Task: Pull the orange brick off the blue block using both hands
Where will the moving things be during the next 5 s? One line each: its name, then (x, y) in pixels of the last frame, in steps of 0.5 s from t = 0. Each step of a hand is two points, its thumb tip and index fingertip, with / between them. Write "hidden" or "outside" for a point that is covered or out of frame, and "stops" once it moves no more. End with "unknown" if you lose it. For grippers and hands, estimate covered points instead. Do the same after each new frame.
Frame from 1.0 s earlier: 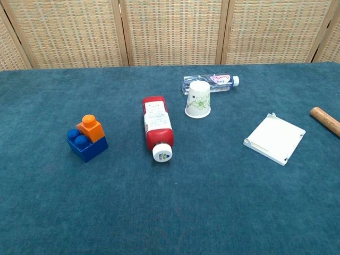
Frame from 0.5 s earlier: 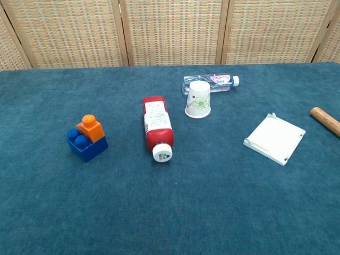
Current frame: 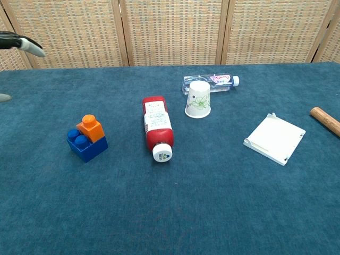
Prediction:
orange brick: (90, 128) (90, 128) (90, 128) (90, 128) (89, 124) (85, 96) (91, 38) (126, 3) (165, 5) (175, 5) (174, 10)
blue block: (87, 145) (87, 145) (87, 145) (87, 145) (86, 142) (88, 117) (105, 55) (146, 6) (184, 4) (195, 4) (194, 8)
left robot hand: (11, 98)/(44, 56) (59, 117)/(92, 86) (66, 129)/(97, 100) (77, 132)/(102, 109) (82, 128)/(97, 115) (79, 101)/(87, 87) (84, 41)/(88, 31) (118, 0)/(122, 1) (158, 0)/(161, 2) (168, 0)/(171, 3) (170, 3)/(172, 8)
right robot hand: outside outside outside outside outside outside outside outside (292, 26)/(299, 0) (240, 27)/(242, 0) (211, 30)/(212, 0)

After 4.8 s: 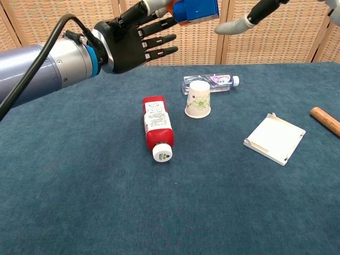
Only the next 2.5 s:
orange brick: (177, 7) (171, 14) (160, 13) (105, 37) (62, 71) (63, 135)
blue block: (197, 5) (190, 13) (198, 12) (228, 57) (247, 102) (231, 139)
left robot hand: (171, 0)/(173, 4) (168, 8)/(169, 14) (154, 10)/(155, 15) (100, 36)/(102, 30) (55, 71)/(60, 54) (49, 125)/(60, 102)
right robot hand: (215, 30)/(218, 0) (205, 31)/(205, 0) (216, 24)/(210, 0) (245, 68)/(232, 42) (270, 107)/(249, 77) (275, 118)/(246, 80)

